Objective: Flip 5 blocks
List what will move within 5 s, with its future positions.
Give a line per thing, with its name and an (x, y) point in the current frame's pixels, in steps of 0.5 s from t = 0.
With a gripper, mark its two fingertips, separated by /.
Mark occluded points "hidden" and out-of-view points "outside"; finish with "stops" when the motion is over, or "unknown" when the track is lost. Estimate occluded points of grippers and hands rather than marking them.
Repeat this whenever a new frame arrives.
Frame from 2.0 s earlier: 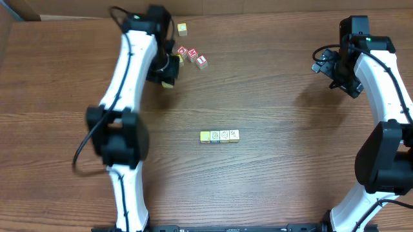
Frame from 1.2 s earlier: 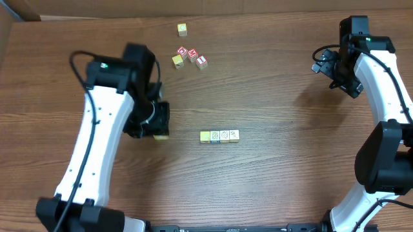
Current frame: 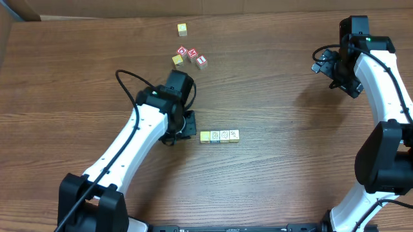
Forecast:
green letter B block: hidden (200, 150) (208, 157) (208, 157) (208, 157) (206, 160) (206, 160) (205, 160) hidden hidden hidden
robot's left gripper: (180, 135)/(185, 134) (178, 136)/(186, 135) (193, 150)/(202, 150) (200, 146)/(212, 148) (202, 153)/(212, 156) (201, 155)/(211, 158) (201, 156)/(210, 159) (203, 159)/(206, 160) (192, 153)/(198, 155) (177, 140)/(185, 140) (180, 132)/(186, 132)

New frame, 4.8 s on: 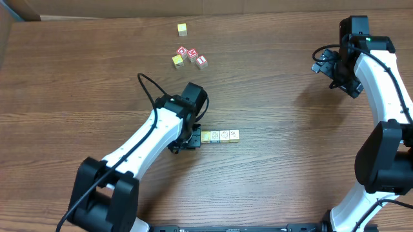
robot's left gripper: (178, 143)/(186, 143) (181, 121)/(186, 121) (182, 130)/(184, 129) (181, 132)/(182, 132) (185, 121)/(185, 121) (186, 130)/(186, 130) (184, 131)/(184, 131) (191, 114)/(191, 114) (193, 121)/(193, 121) (193, 125)/(193, 125) (192, 127)/(192, 127)

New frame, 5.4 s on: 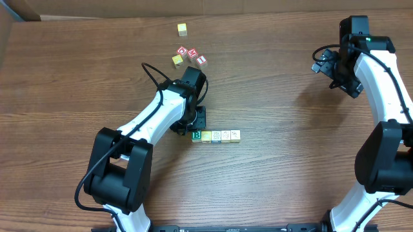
robot's left gripper: (192, 128)/(192, 128) (189, 124)/(189, 124) (186, 129)/(187, 129) (188, 130)/(188, 130) (179, 130)/(179, 130) (172, 136)/(172, 136) (179, 137)/(179, 137) (182, 137)/(182, 137) (174, 136)/(174, 136) (176, 127)/(180, 127) (175, 129)/(180, 129)
robot's right gripper: (320, 71)/(346, 90) (320, 71)/(346, 90) (320, 71)/(346, 90) (320, 71)/(346, 90) (320, 71)/(346, 90) (313, 66)/(338, 85) (302, 100)/(302, 100) (271, 124)/(271, 124) (247, 126)/(275, 132) (240, 108)/(267, 113) (239, 105)/(266, 110)

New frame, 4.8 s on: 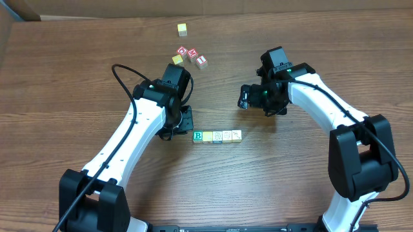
robot's left gripper: (176, 129)/(180, 129) (175, 131)/(179, 131) (175, 131)/(179, 130) (175, 132)/(178, 132) (176, 136)/(176, 136) (176, 133)/(176, 133) (172, 127)/(172, 127) (173, 132)/(173, 132) (175, 132)/(175, 132) (179, 135)/(179, 135) (179, 138)/(180, 138)
robot's right gripper: (239, 105)/(266, 110) (239, 105)/(266, 110) (239, 105)/(266, 110) (239, 105)/(266, 110) (239, 105)/(266, 110) (253, 114)/(255, 114) (269, 118)/(269, 118) (264, 128)/(264, 128) (256, 130)/(256, 130) (251, 133)/(251, 133) (248, 134)/(248, 134)

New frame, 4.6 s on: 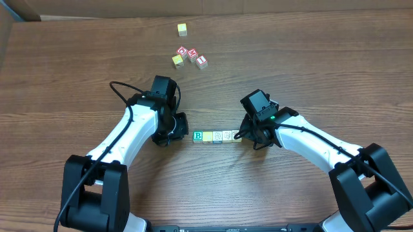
green letter B block: (197, 137) (197, 137) (197, 137) (197, 137) (197, 137) (198, 137) (198, 137) (198, 137) (197, 135) (195, 132) (195, 127)
white block with yellow side: (237, 136) (237, 136) (237, 136) (237, 136) (237, 136) (237, 136) (237, 136) (237, 136) (235, 138) (232, 142) (229, 145)
robot's left gripper: (179, 136)/(179, 136) (180, 139)/(180, 139) (181, 136)/(181, 136) (184, 135)/(184, 135) (187, 136)/(187, 136) (187, 134)/(188, 134) (188, 134)/(188, 134) (189, 134)/(189, 134) (188, 132)/(188, 132) (187, 127)/(187, 127) (188, 120)/(188, 120)
robot's right gripper: (250, 133)/(250, 133) (246, 134)/(246, 134) (245, 137)/(245, 137) (244, 137)/(244, 137) (244, 137)/(244, 137) (244, 137)/(244, 137) (244, 137)/(244, 137) (244, 137)/(244, 137) (242, 139)/(242, 139) (238, 145)/(238, 145) (235, 149)/(235, 149)

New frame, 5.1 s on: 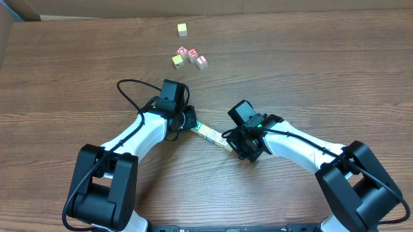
yellow-faced block: (204, 131) (201, 131) (198, 132) (195, 130) stops
white block with blue side: (212, 135) (207, 137) (203, 140) (198, 139) (195, 137) stops
white block with round drawing: (221, 140) (214, 144) (208, 147) (201, 148) (196, 147) stops
white block with yellow side: (229, 146) (221, 151) (213, 156) (205, 157) (197, 156) (194, 157) (196, 157) stops
robot's left gripper: (188, 120)/(188, 120) (186, 118)/(186, 118) (187, 117)/(187, 117) (187, 114)/(187, 114) (188, 113)/(188, 113) (188, 112)/(188, 112) (189, 106)/(189, 106) (167, 112)/(167, 112) (153, 127)/(153, 127) (149, 127)/(158, 126) (155, 124)/(166, 123)
robot's right gripper: (235, 149)/(235, 149) (227, 154)/(227, 154) (217, 164)/(218, 165) (206, 164)/(208, 167) (201, 164)/(202, 166) (201, 165)/(202, 168) (204, 168)/(205, 171) (222, 165)/(222, 165) (239, 136)/(249, 137) (243, 118)/(272, 114) (249, 114)/(278, 111)

